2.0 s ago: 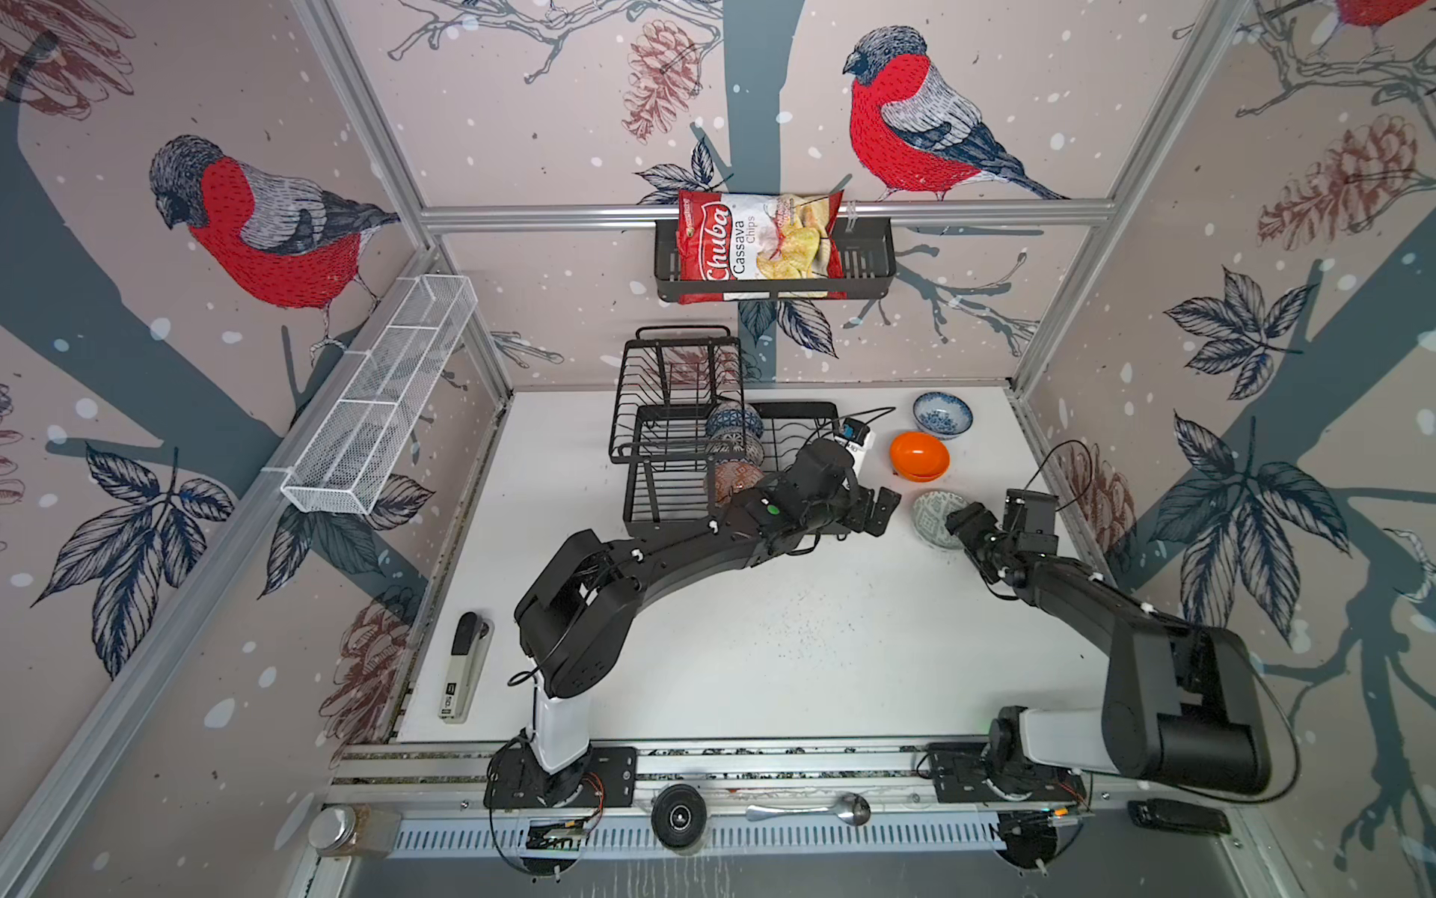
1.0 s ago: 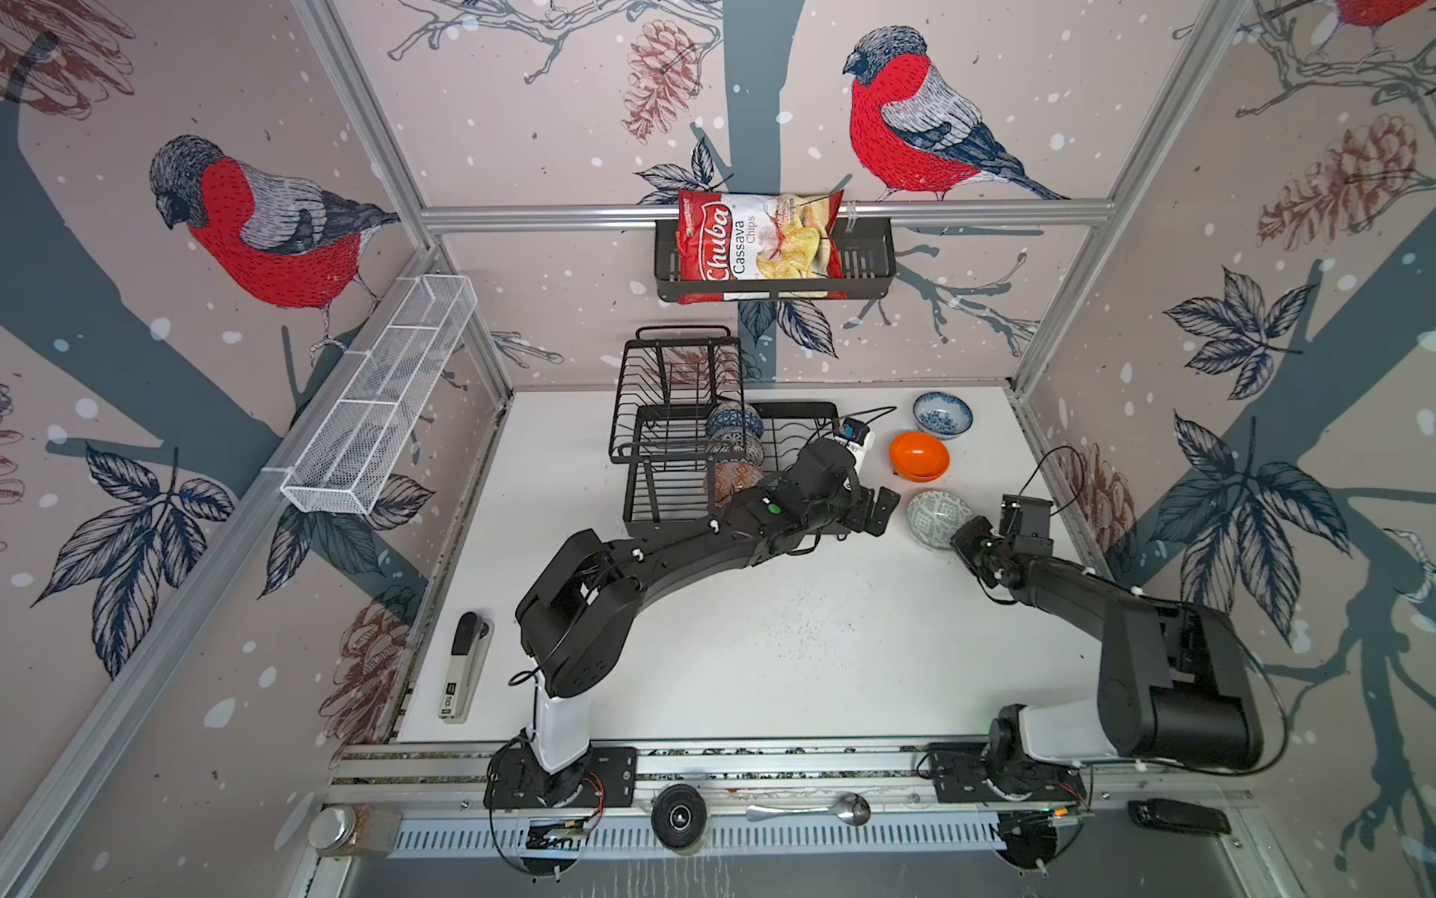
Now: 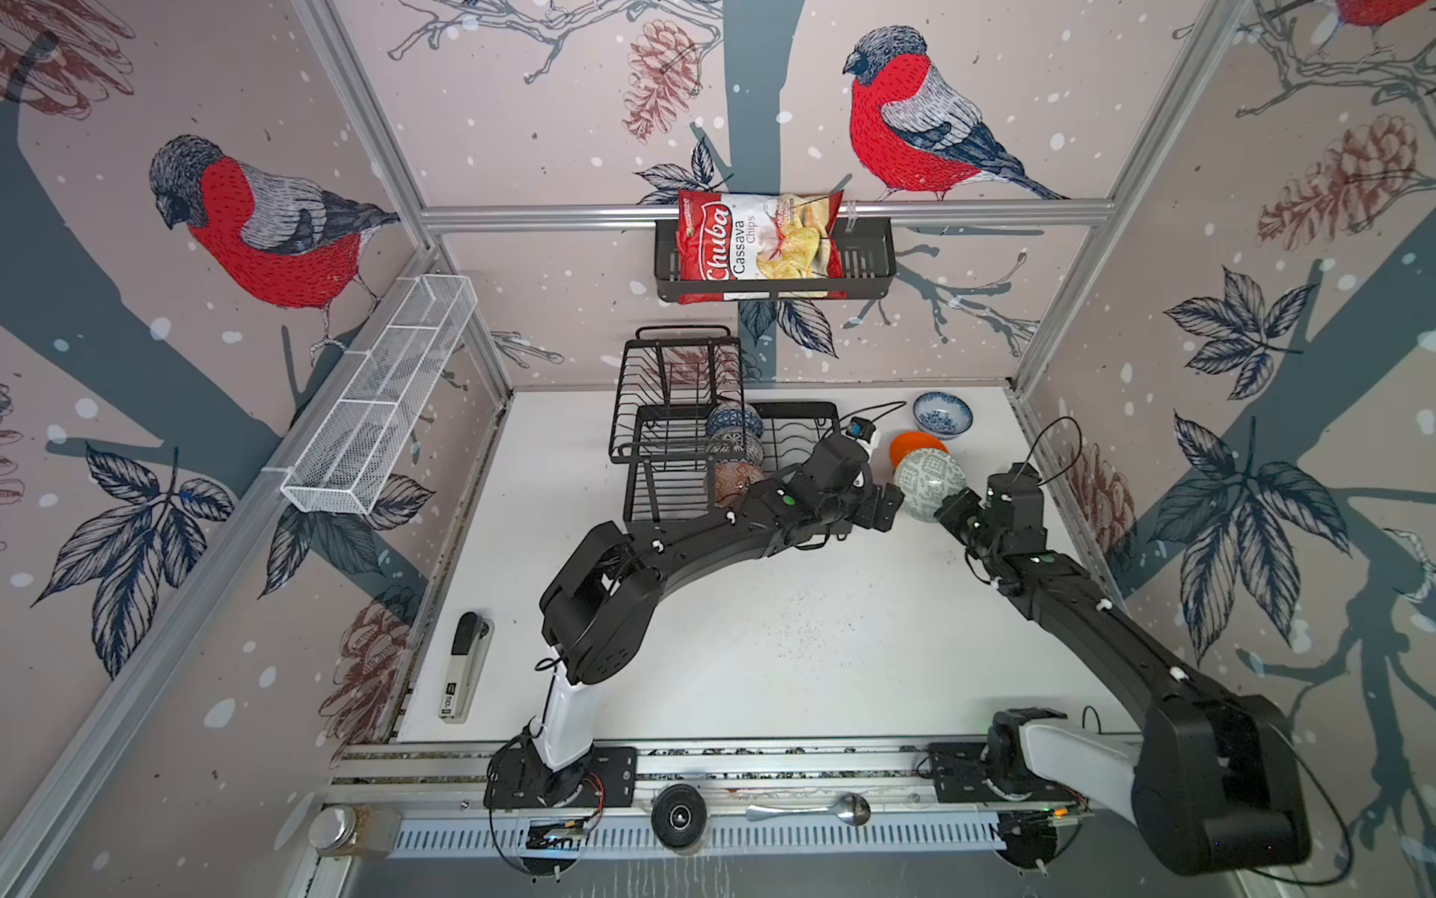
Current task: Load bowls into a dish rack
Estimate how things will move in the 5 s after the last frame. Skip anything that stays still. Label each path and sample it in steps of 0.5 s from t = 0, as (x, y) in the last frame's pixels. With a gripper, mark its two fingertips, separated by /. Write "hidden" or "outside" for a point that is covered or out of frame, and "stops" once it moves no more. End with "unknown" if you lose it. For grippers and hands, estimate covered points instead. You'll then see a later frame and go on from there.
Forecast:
pale green patterned bowl: (927, 480) (911, 476) (906, 478) (894, 471) (881, 465) (864, 454) (854, 448) (843, 443) (834, 442) stops
robot's left gripper: (854, 481)/(902, 498) (873, 481)/(894, 487) (875, 475)/(880, 476) (864, 477)/(869, 478) (848, 464)/(852, 465) (819, 441)/(823, 442) (808, 432)/(812, 432) stops
robot's right gripper: (945, 500)/(947, 503) (929, 492)/(932, 495) (923, 496)/(926, 498) (913, 488)/(920, 495) (903, 476)/(920, 492) (905, 436)/(932, 470) (895, 417)/(905, 459) (867, 400)/(866, 438) (859, 401)/(855, 428) (854, 409)/(851, 423) (850, 409)/(848, 414)

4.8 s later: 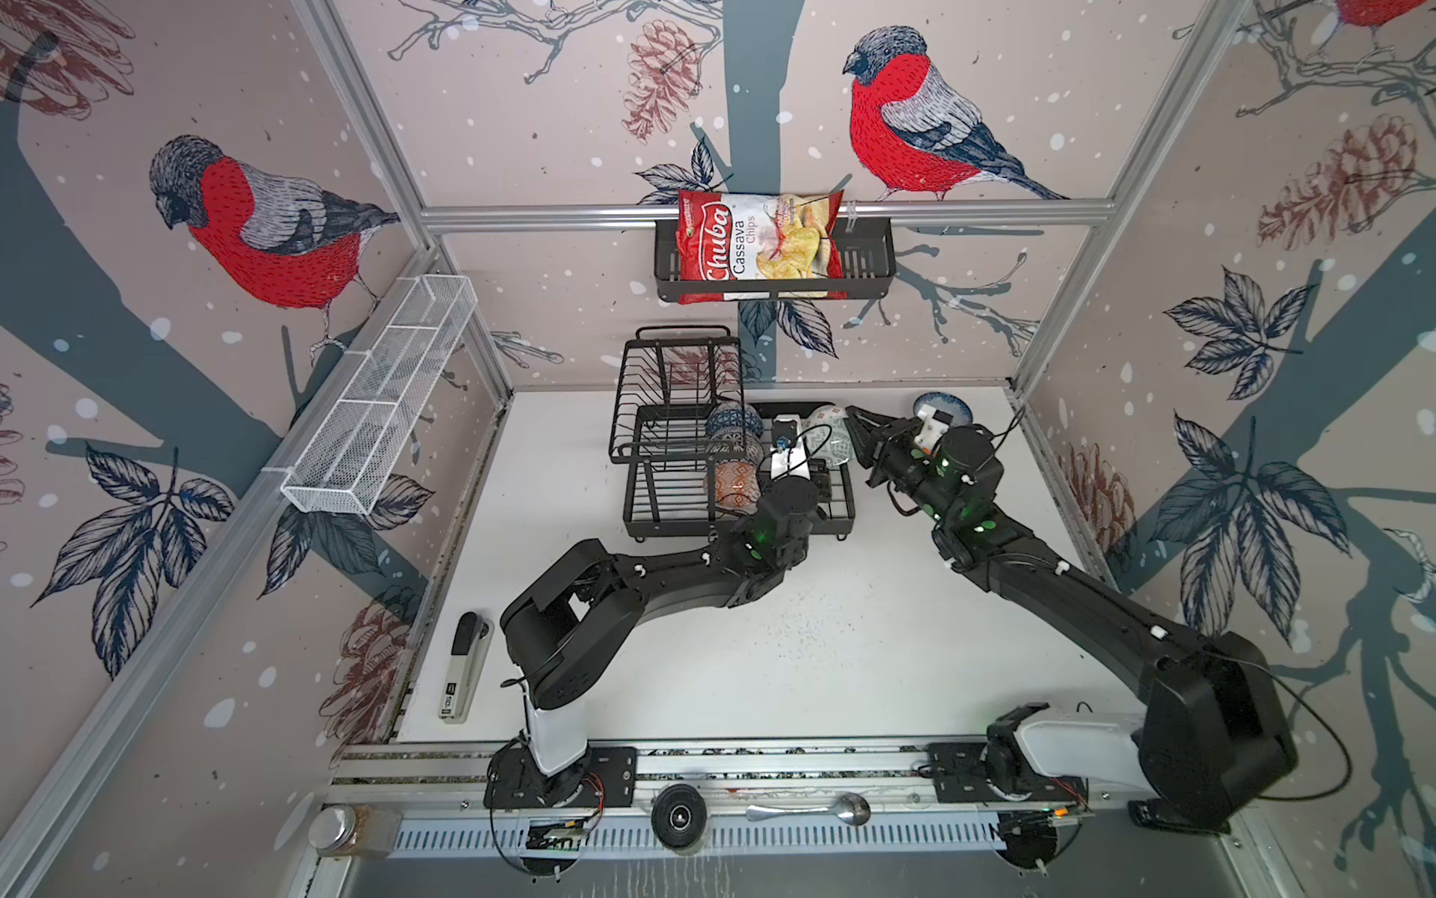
pale green patterned bowl: (826, 438) (823, 435) (820, 432) (817, 429) (814, 420) (831, 418) (854, 415) (869, 416) (863, 421) (834, 418) (806, 414)
robot's left gripper: (801, 438)/(806, 438) (798, 438)/(802, 438) (790, 436)/(795, 436) (786, 434)/(791, 434) (787, 435)/(793, 435) (800, 431)/(806, 431) (807, 432)/(839, 439) (787, 421)/(850, 439) (775, 411)/(833, 434) (746, 416)/(803, 444) (715, 403)/(773, 428)
robot's right gripper: (850, 409)/(849, 414) (847, 410)/(846, 415) (843, 406)/(841, 413) (843, 401)/(841, 417) (834, 395)/(833, 399) (846, 393)/(845, 397) (866, 393)/(865, 396) (889, 395)/(888, 398) (881, 401)/(880, 403) (856, 393)/(855, 395) (811, 389)/(811, 391)

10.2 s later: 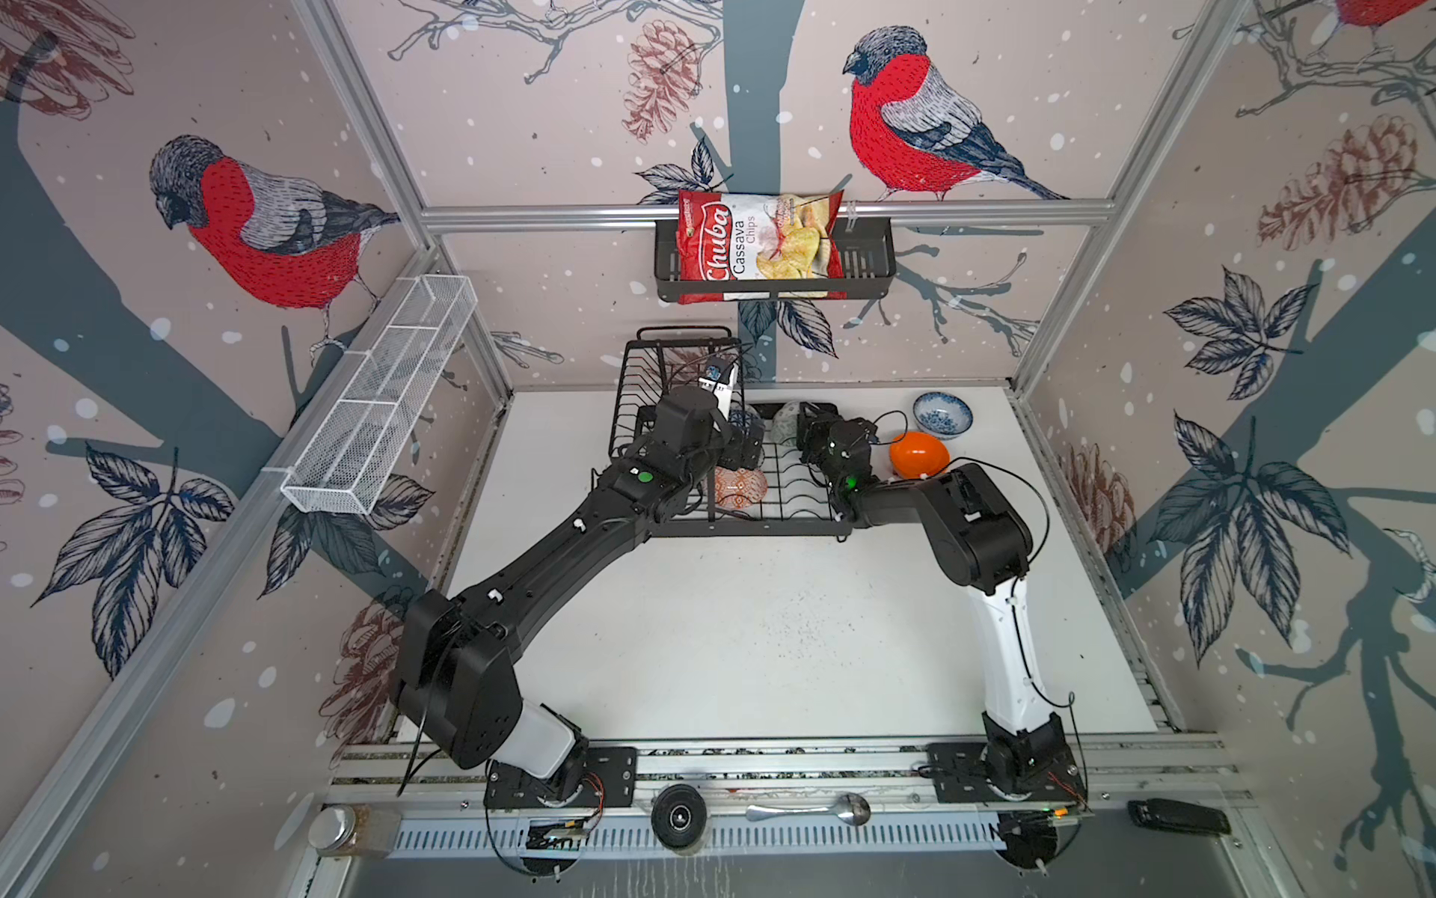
robot's left gripper: (703, 406)/(760, 423) (702, 406)/(758, 422) (702, 406)/(758, 422) (700, 404)/(757, 420) (720, 411)/(776, 433) (777, 407)/(832, 440) (787, 403)/(844, 438) (787, 405)/(845, 438) (783, 417)/(841, 449) (768, 421)/(826, 451) (745, 422)/(804, 447)
robot's right gripper: (801, 403)/(799, 413) (804, 399)/(801, 411) (807, 392)/(804, 407) (820, 388)/(817, 410) (868, 379)/(879, 420) (919, 416)/(950, 453) (891, 448)/(926, 474) (848, 475)/(873, 484) (844, 490)/(858, 495) (836, 488)/(840, 490) (821, 475)/(826, 477)

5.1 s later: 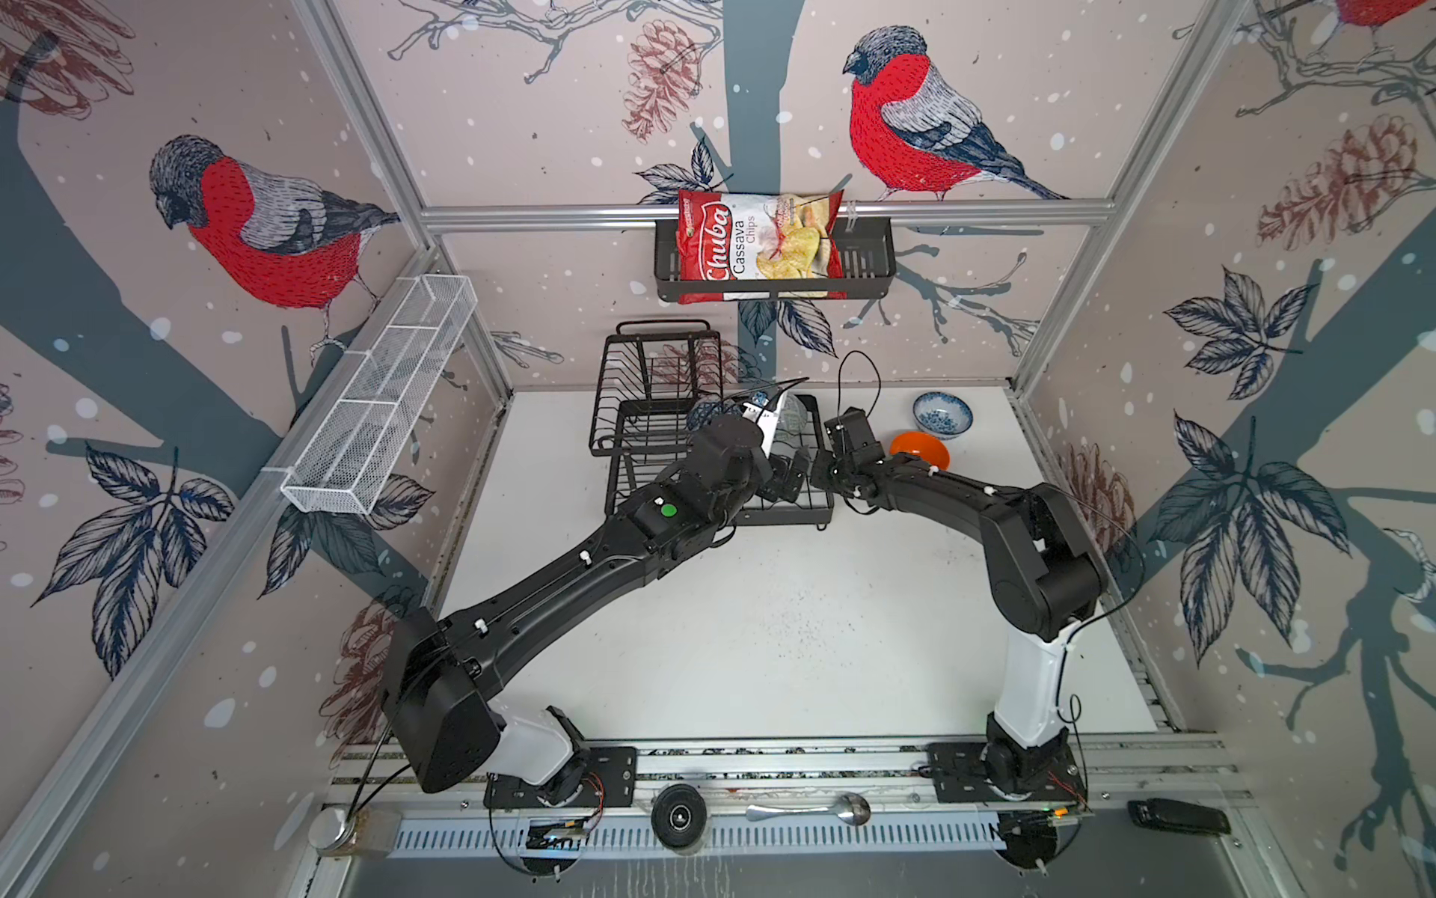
orange bowl: (918, 456) (918, 456) (918, 456) (919, 457) (917, 462) (890, 471) (872, 466) (870, 462) (864, 463) (854, 458) (846, 442)
robot's left gripper: (747, 424)/(806, 449) (766, 426)/(824, 451) (808, 438)/(863, 463) (813, 447)/(867, 471) (804, 474)/(858, 493) (804, 484)/(859, 493) (802, 486)/(856, 489) (810, 465)/(853, 463) (820, 464)/(839, 463) (821, 468)/(828, 468) (816, 454)/(821, 453)
robot's right gripper: (817, 470)/(827, 473) (842, 445)/(879, 458) (928, 458)/(967, 484) (932, 464)/(956, 481) (933, 479)/(938, 482) (910, 484)/(913, 486) (891, 471)/(895, 473) (887, 467)/(890, 468) (883, 466)/(885, 467) (874, 469)/(878, 469) (865, 445)/(892, 452)

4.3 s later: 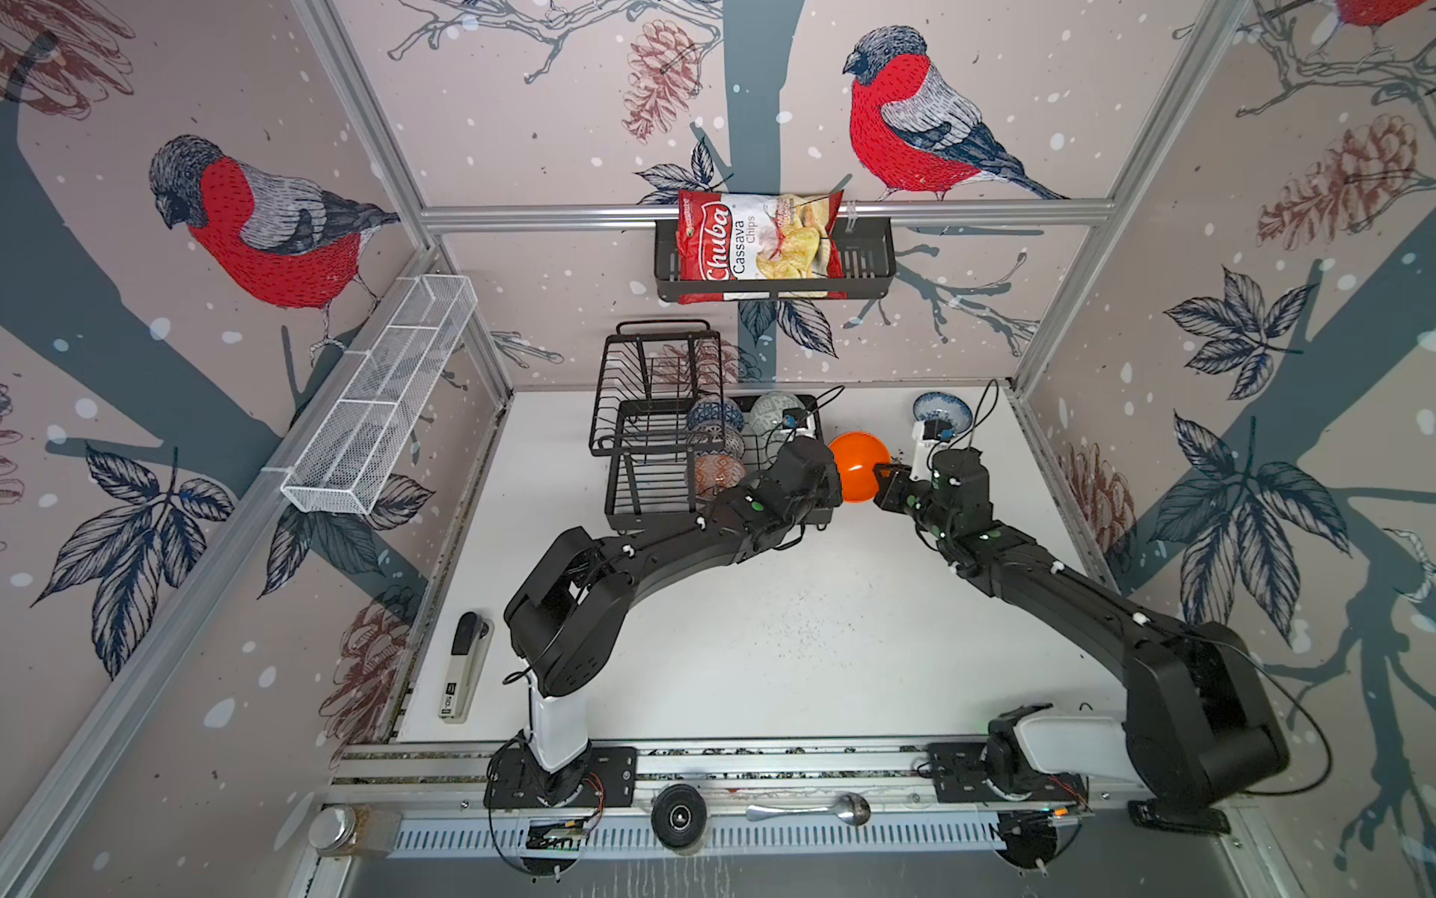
orange bowl: (857, 465) (849, 448) (842, 432) (832, 418) (832, 418) (834, 429) (826, 433) (827, 430) (838, 423) (851, 415) (869, 411)
robot's left gripper: (823, 467)/(831, 466) (818, 466)/(824, 465) (814, 432)/(819, 431) (796, 417)/(800, 416) (797, 418)/(802, 418) (800, 428)/(805, 427) (794, 434)/(799, 433) (797, 434)/(802, 434) (801, 433)/(813, 433) (789, 435)/(824, 435) (783, 427)/(845, 434)
robot's right gripper: (876, 467)/(879, 468) (866, 461)/(883, 465) (879, 425)/(921, 442) (898, 380)/(916, 416) (870, 367)/(869, 405) (851, 381)/(846, 412) (837, 396)/(834, 412) (836, 401)/(835, 404) (843, 402)/(842, 405) (852, 399)/(851, 402) (875, 393)/(874, 396)

